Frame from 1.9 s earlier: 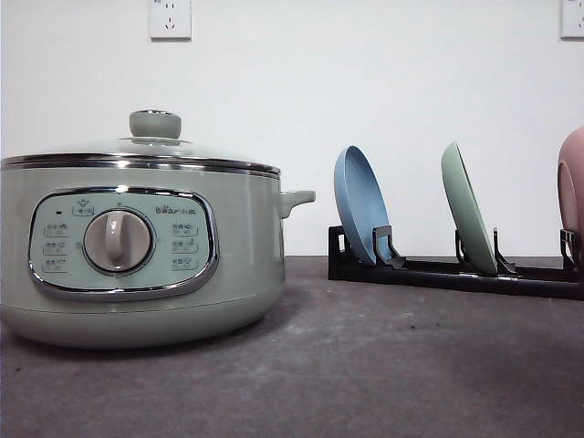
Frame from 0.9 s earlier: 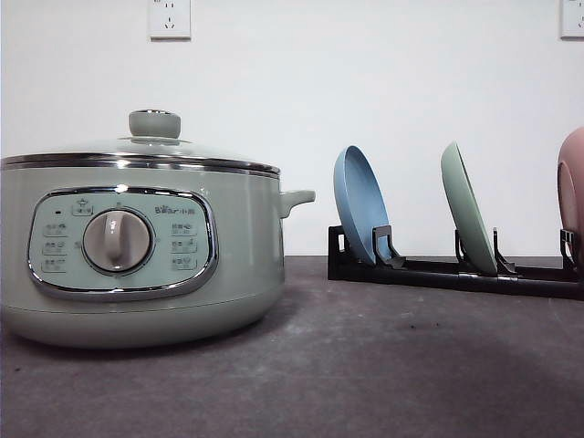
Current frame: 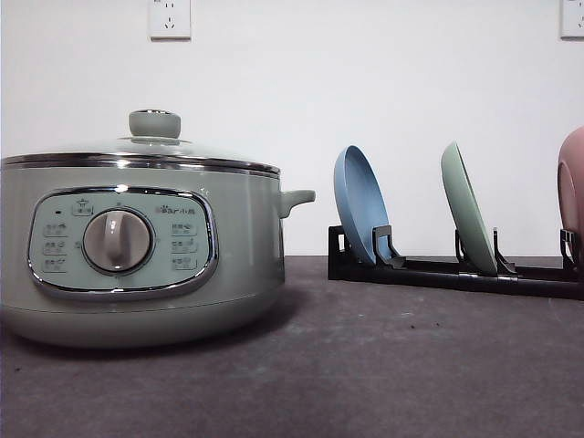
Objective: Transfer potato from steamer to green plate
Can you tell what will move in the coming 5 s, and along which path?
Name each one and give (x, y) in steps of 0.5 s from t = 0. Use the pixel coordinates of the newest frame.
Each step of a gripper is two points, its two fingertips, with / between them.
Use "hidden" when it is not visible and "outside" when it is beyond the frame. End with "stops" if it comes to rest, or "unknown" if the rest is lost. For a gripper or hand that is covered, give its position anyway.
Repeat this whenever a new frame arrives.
green plate: (469, 209) (469, 209) (469, 209) (469, 209) (469, 209) (469, 209) (469, 209) (462, 183) (451, 139) (450, 104) (466, 89)
robot's right gripper: outside outside outside outside (465, 12)/(506, 39) (435, 111)/(471, 129) (434, 161)/(451, 168) (440, 163)/(441, 163) (429, 115)/(430, 115) (414, 32)/(415, 33) (413, 11)/(414, 11)

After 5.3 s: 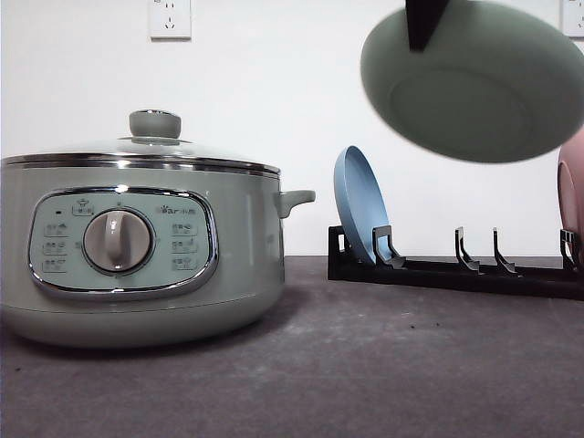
green plate: (475, 80) (467, 194) (465, 282) (462, 326) (461, 338) (461, 342) stops
robot's left gripper: outside outside outside outside outside outside outside outside outside (153, 92)/(200, 69) (172, 149)/(219, 134)
robot's right gripper: (407, 54)/(408, 54) (405, 193)/(405, 192) (396, 287)/(396, 287) (393, 348)/(394, 346) (363, 389)/(394, 355) (300, 154)/(338, 157) outside outside/(338, 1) outside/(338, 3) outside/(342, 6) outside/(344, 9)

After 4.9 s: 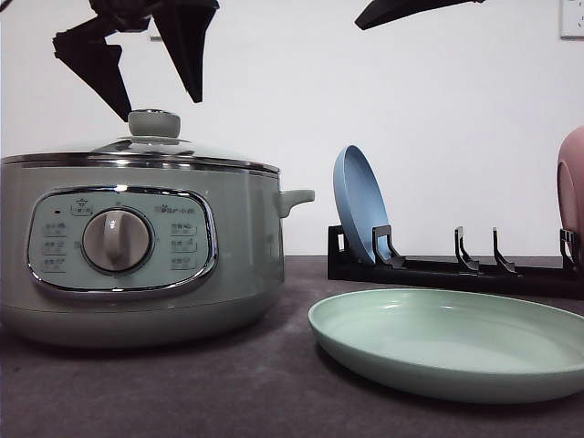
glass steamer lid: (141, 151) (141, 151) (141, 151) (141, 150) (139, 148) (129, 127) (59, 80) (5, 72) (0, 73) stops
robot's left gripper: (169, 145)/(216, 130) (174, 163)/(218, 150) (173, 170)/(215, 159) (181, 169)/(203, 162) (190, 164)/(190, 164) (183, 138)/(183, 138) (102, 73)/(102, 73) (9, 73)/(9, 73) outside stops
robot's right gripper: outside/(344, 9) outside/(344, 9) outside/(344, 9) outside/(344, 9) outside/(348, 14) outside/(348, 14) outside/(347, 14) outside/(353, 21) outside/(301, 2) (165, 24)/(204, 57) (133, 165)/(179, 175)

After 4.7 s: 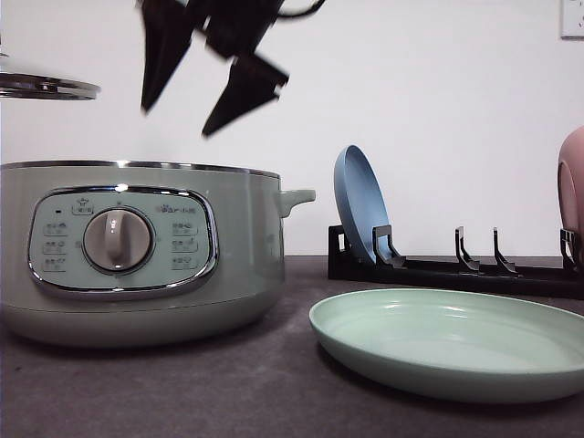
glass steamer lid: (0, 73) (0, 73) (0, 73) (0, 73) (0, 73) (0, 73) (3, 70) (55, 65) (82, 62) (86, 61) (96, 59)
orange-brown potato: hidden hidden hidden hidden hidden (231, 44) (332, 6) (422, 79) (453, 233) (467, 303) (470, 315)
robot's left gripper: outside outside outside outside outside outside (30, 72)/(30, 72) (94, 66)/(94, 66) (124, 61)/(124, 61) (127, 61)/(127, 60) (135, 59)/(135, 59)
robot's right gripper: (143, 100)/(186, 122) (129, 197)/(175, 203) (127, 219)/(174, 223) (126, 237)/(174, 239) (143, 246)/(162, 247) (166, 107)/(184, 112) outside/(309, 4) (389, 74)/(405, 81) (416, 210)/(434, 216) (429, 289)/(455, 299) (424, 304)/(478, 322)

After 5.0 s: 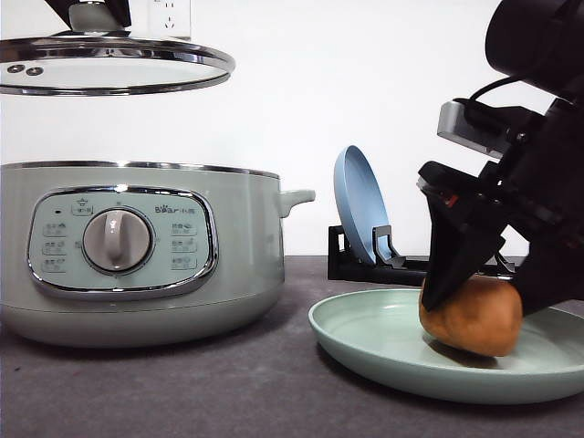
glass steamer lid: (95, 59) (114, 62) (130, 90) (140, 136) (143, 146) (141, 149) stops
robot's left gripper: (135, 59)/(135, 59) (150, 55)/(150, 55) (174, 91)/(174, 91) (190, 146)/(190, 146) (195, 158)/(195, 158) (190, 162)/(191, 162) (173, 166)/(213, 156) (169, 126)/(208, 113) (132, 14)/outside outside outside
robot's right gripper: (424, 304)/(478, 322) (418, 268)/(480, 289) (416, 67)/(466, 91) (425, 42)/(475, 66) (428, 44)/(479, 67) (428, 45)/(479, 66) (428, 45)/(479, 67) (427, 47)/(477, 69) (413, 43)/(459, 89) (434, 62)/(434, 62) (434, 63)/(434, 63)

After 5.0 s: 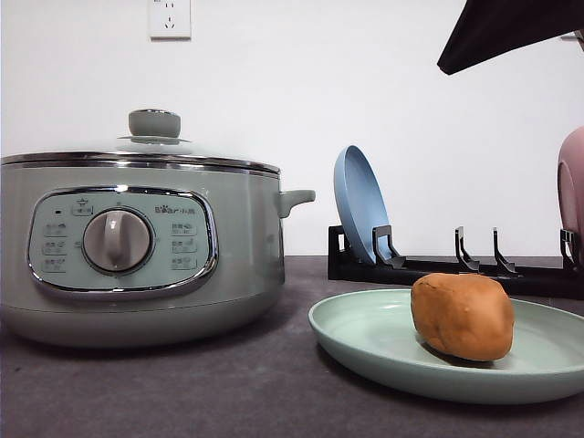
robot's right gripper: (434, 63)/(434, 63) (434, 63)/(434, 63) (434, 63)/(434, 63) (434, 62)/(434, 62) (434, 62)/(434, 62) (434, 62)/(434, 62) (434, 62)/(434, 62) (434, 62)/(434, 62) (453, 53)/(453, 53) outside outside

